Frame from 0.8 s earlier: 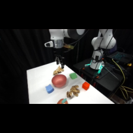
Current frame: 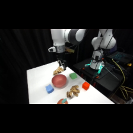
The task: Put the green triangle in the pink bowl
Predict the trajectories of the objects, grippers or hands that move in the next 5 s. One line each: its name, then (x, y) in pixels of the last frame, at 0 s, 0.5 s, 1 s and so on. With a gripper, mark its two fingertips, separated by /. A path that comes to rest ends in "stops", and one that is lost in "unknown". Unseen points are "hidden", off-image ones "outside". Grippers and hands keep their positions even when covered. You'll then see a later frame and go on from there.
gripper: (61, 66)/(65, 70) (67, 66)/(71, 70) (71, 67)/(74, 70) (69, 69)/(72, 72) (69, 70)/(71, 74) (71, 71)/(73, 75) (72, 72)/(75, 76) (73, 73)/(76, 76) (74, 73)/(76, 77) (74, 75)/(75, 76) (74, 75)/(75, 76)

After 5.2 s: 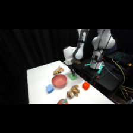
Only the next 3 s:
green triangular block: (73, 77) (71, 72) (65, 71) (59, 71) (58, 73) (60, 76) (59, 82)
gripper: (73, 75)/(74, 76) (72, 71)/(73, 72) (65, 67)/(66, 68) (59, 68)/(60, 70) (59, 70)/(60, 72) (59, 69)/(61, 72) (58, 67)/(61, 71)

